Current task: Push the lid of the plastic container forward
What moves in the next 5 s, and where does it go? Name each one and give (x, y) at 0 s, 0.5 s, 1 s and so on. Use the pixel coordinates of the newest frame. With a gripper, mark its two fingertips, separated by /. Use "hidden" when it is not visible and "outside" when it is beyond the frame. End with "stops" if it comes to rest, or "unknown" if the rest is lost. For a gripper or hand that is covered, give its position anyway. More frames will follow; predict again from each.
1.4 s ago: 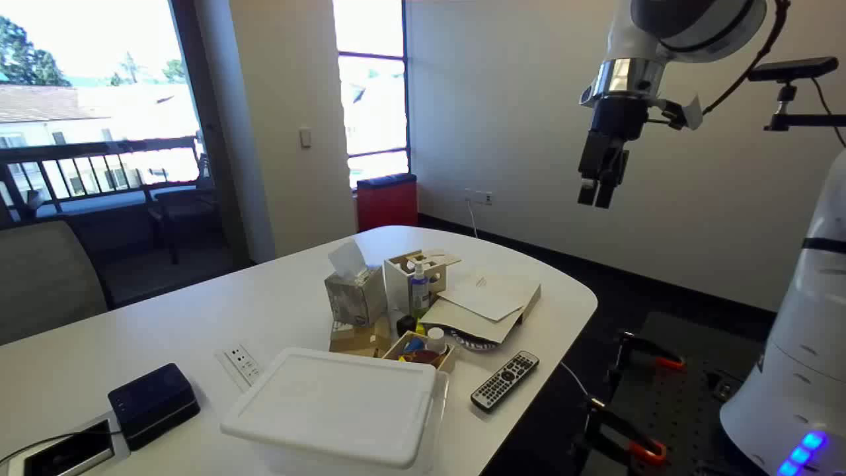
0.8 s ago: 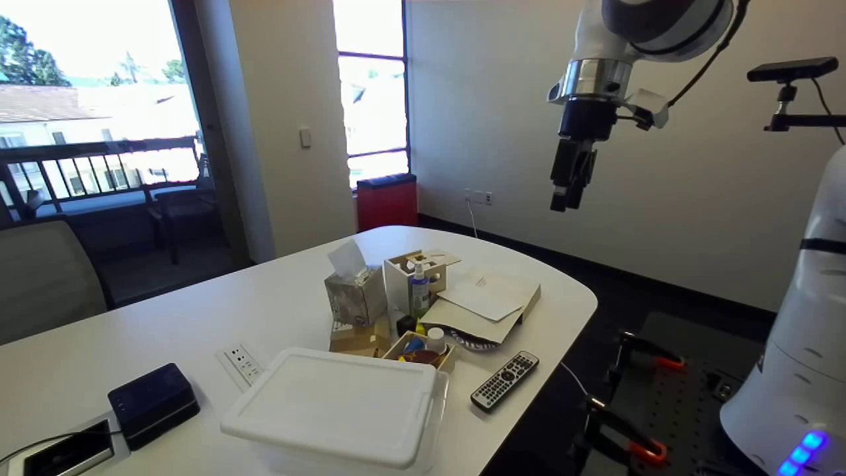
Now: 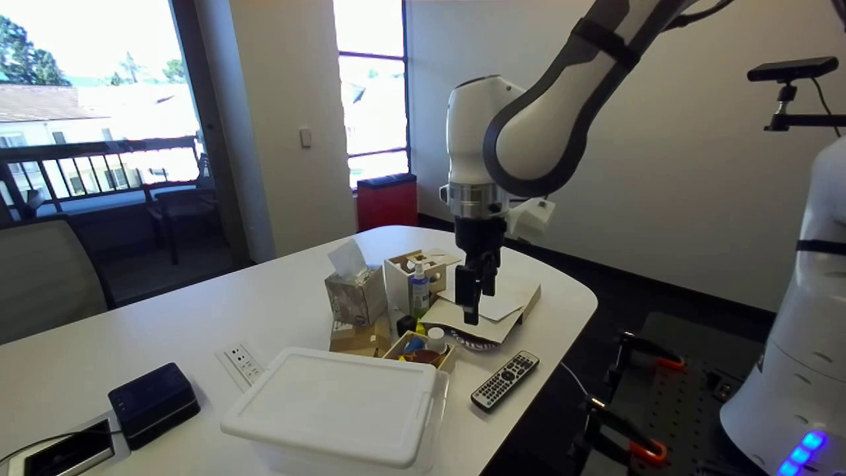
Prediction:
white plastic lid: (340, 401) (340, 401) (340, 401) (338, 400) (333, 399) (325, 399) (314, 398) (300, 396) (289, 394) (278, 393) (268, 393)
clear plastic container: (348, 424) (348, 424) (348, 424) (347, 424) (344, 424) (340, 425) (337, 426) (333, 426) (326, 425) (321, 424) (318, 424)
gripper: (486, 294)/(471, 319) (473, 341)/(458, 372) (457, 366)/(441, 398) (447, 381)/(431, 415) (439, 385)/(423, 420) (431, 388)/(414, 424) (415, 387)/(397, 423) (401, 386)/(383, 422) (388, 385)/(369, 420) (378, 385)/(358, 420) (366, 384)/(344, 420)

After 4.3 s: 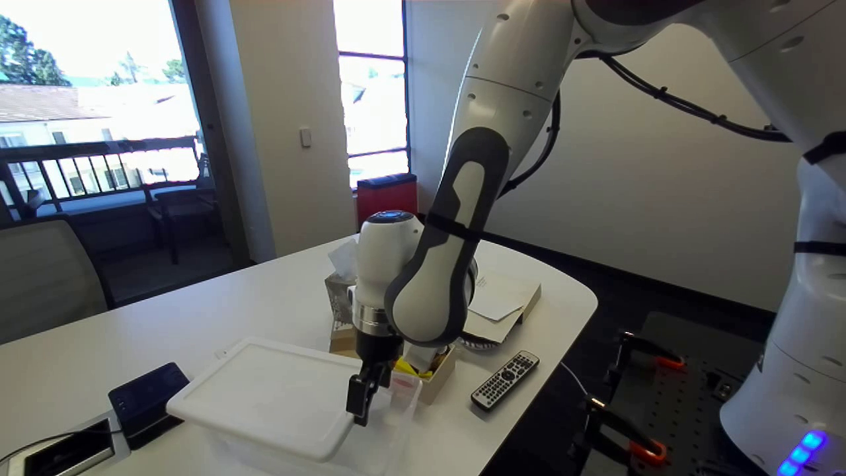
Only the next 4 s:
white plastic lid: (282, 393) (272, 393) (262, 393) (253, 391) (244, 388) stops
gripper: (382, 385)/(362, 420) (370, 385)/(350, 421) (358, 383)/(337, 419) (349, 387)/(328, 424) (341, 386)/(319, 422) (335, 389)/(312, 425) (338, 388)/(316, 424) (361, 380)/(342, 416) (377, 321)/(357, 350)

